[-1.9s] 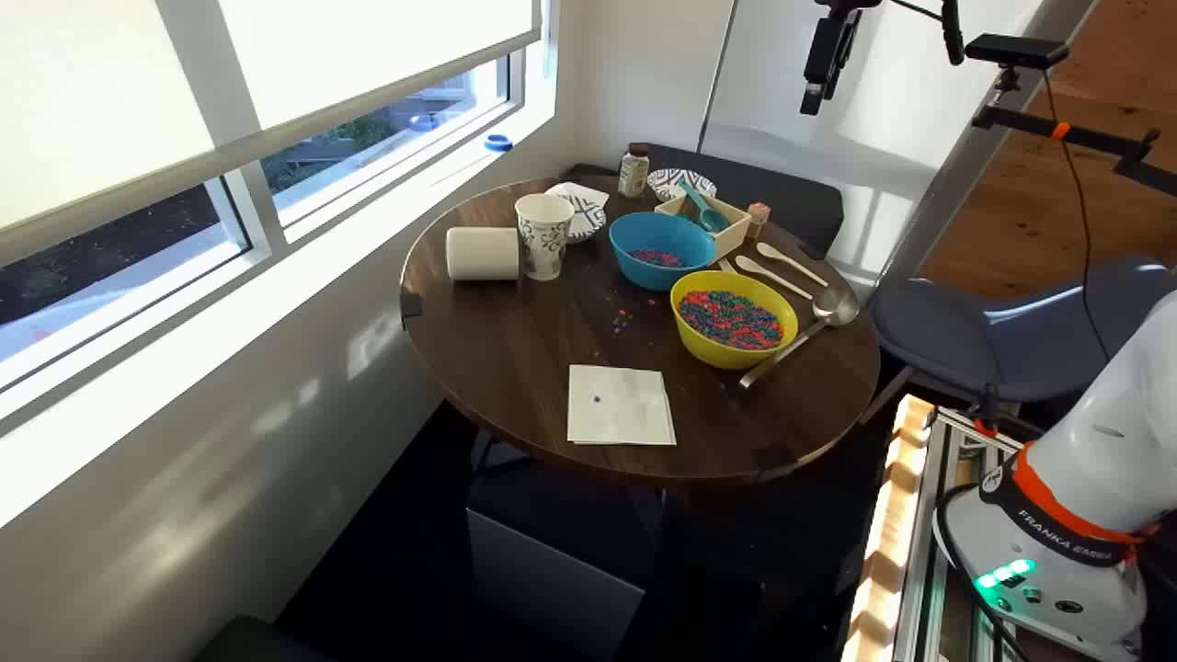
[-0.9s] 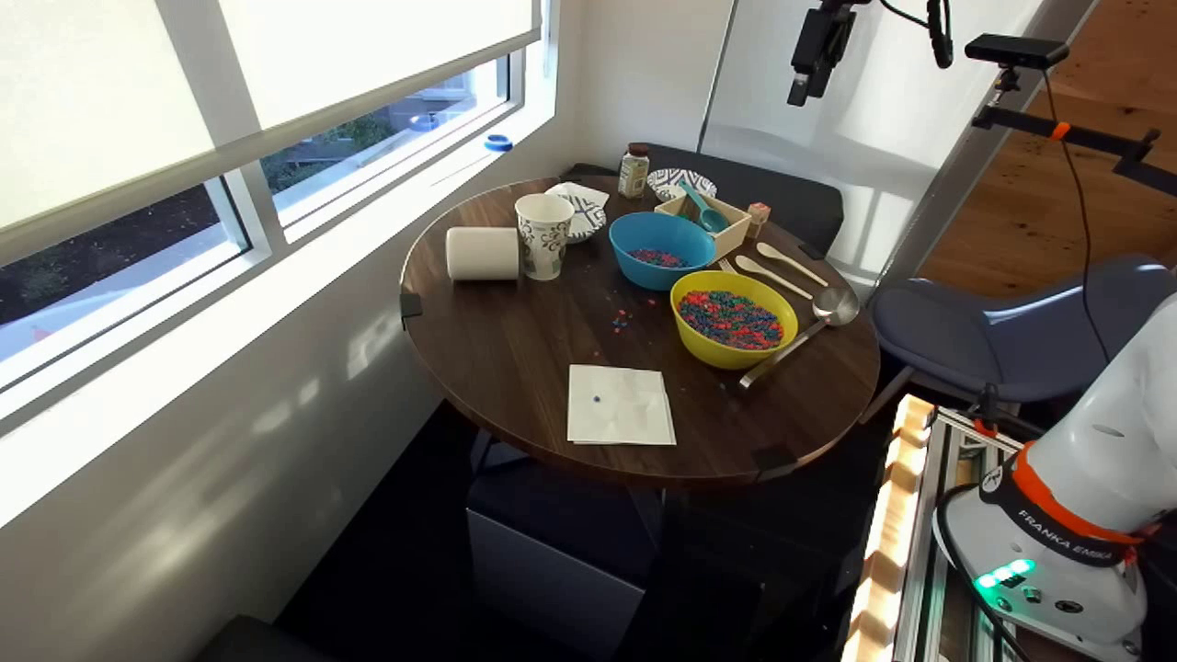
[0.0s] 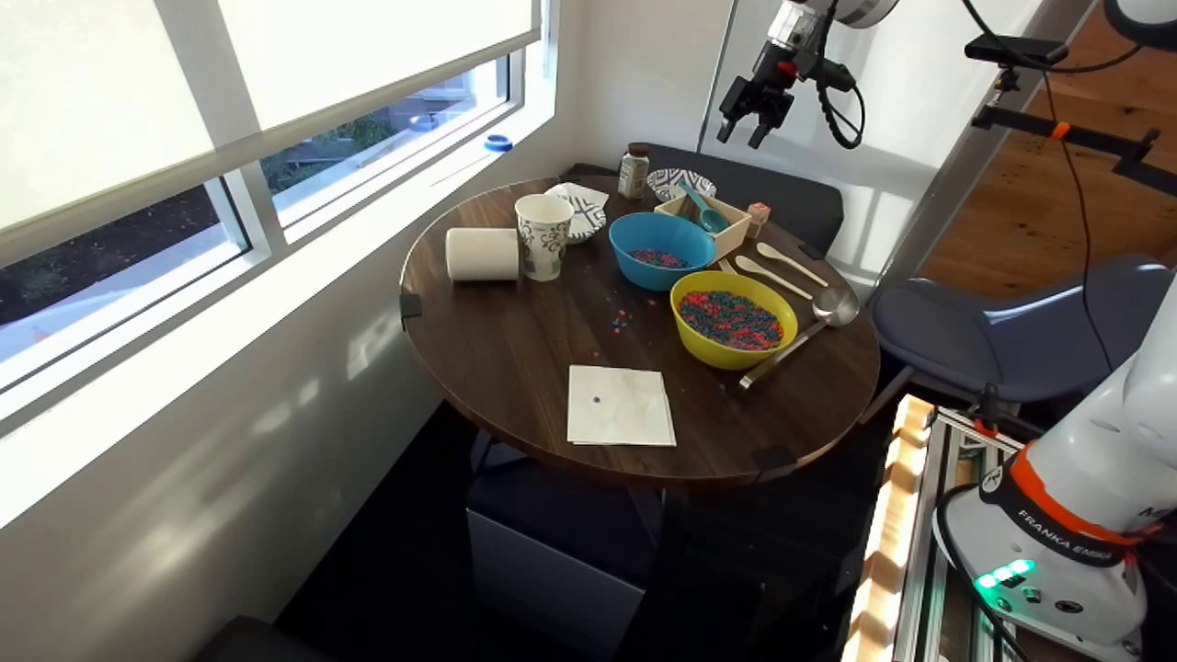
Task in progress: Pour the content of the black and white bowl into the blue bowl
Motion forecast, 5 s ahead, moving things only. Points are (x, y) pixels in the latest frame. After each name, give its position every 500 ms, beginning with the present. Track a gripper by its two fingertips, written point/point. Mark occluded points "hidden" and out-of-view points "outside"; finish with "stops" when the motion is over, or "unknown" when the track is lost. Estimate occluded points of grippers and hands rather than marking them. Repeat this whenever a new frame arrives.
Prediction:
black and white patterned bowl: (680, 186) (680, 186) (680, 186) (680, 186) (678, 185) (672, 182) (676, 167) (682, 131) (685, 117) (682, 162) (702, 184)
gripper: (753, 147)/(724, 142) (747, 167)/(717, 162) (741, 184)/(709, 178) (727, 196)/(695, 190) (709, 200)/(690, 196) (700, 188)/(697, 188) (703, 179)/(701, 178) (716, 137)/(714, 136) (702, 116)/(701, 116) (699, 155)/(698, 155) (718, 165)/(718, 167)

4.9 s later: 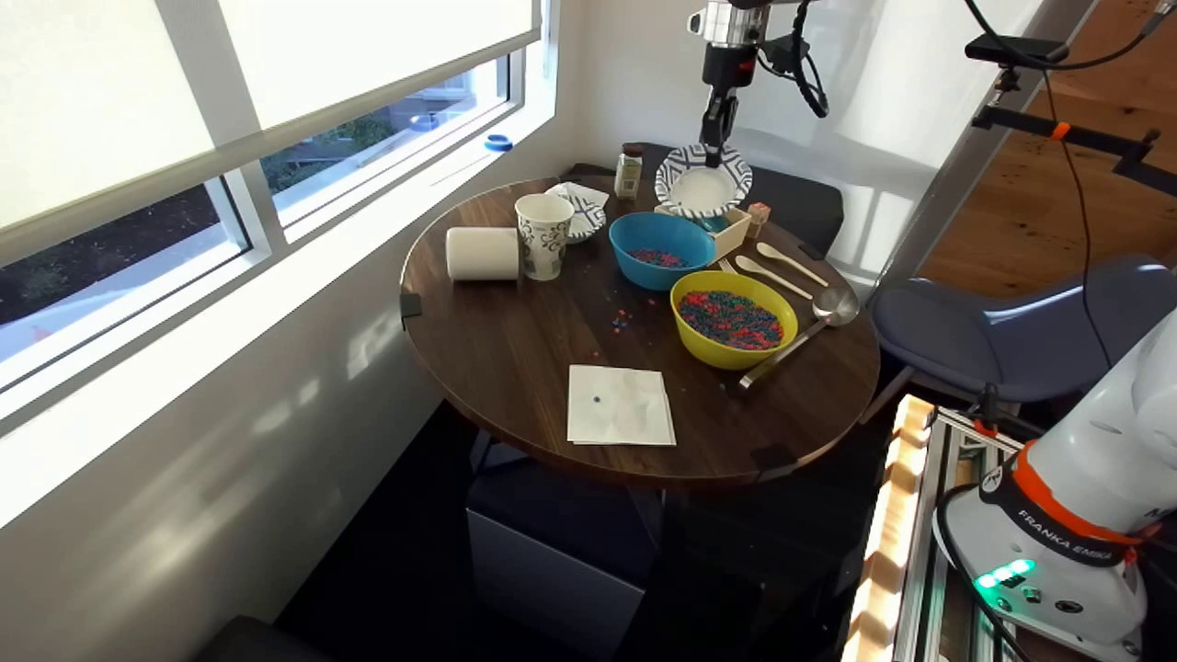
black and white patterned bowl: (703, 182) (699, 191) (696, 188) (693, 185) (696, 180) (701, 171) (701, 169) (698, 172) (696, 176) (701, 159) (709, 136)
gripper: (714, 165)/(714, 166) (714, 166)/(713, 168) (705, 163)/(703, 165) (705, 144)/(703, 147) (710, 140)/(708, 143) (725, 124)/(723, 127) (710, 114)/(708, 118) (694, 128)/(692, 131) (696, 133)/(694, 137) (733, 107)/(732, 111) (750, 74)/(748, 77)

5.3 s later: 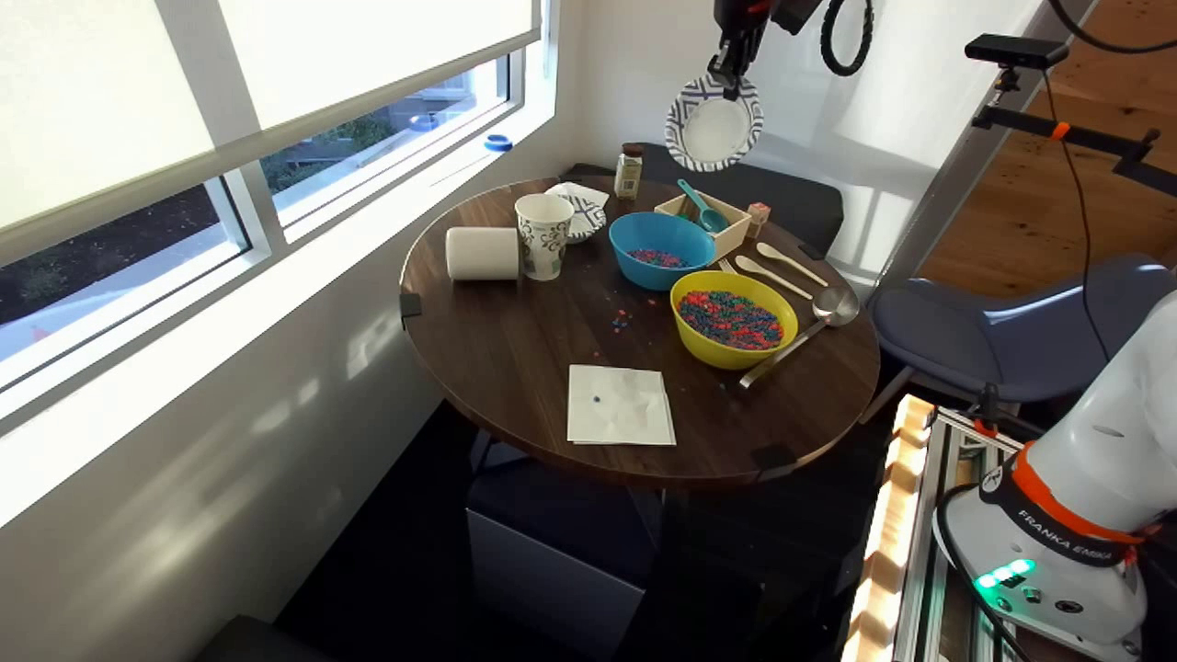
black and white patterned bowl: (713, 123) (658, 141) (627, 127) (612, 128) (604, 144) (584, 185) (576, 195) (571, 204) (570, 215) stops
gripper: (734, 92)/(733, 95) (683, 126)/(681, 127) (652, 131)/(651, 131) (636, 139)/(635, 138) (629, 154)/(627, 153) (609, 194)/(607, 194) (602, 202)/(601, 201) (595, 204)/(593, 203) (602, 196)/(583, 188) (631, 160)/(603, 150) (674, 125)/(652, 119)

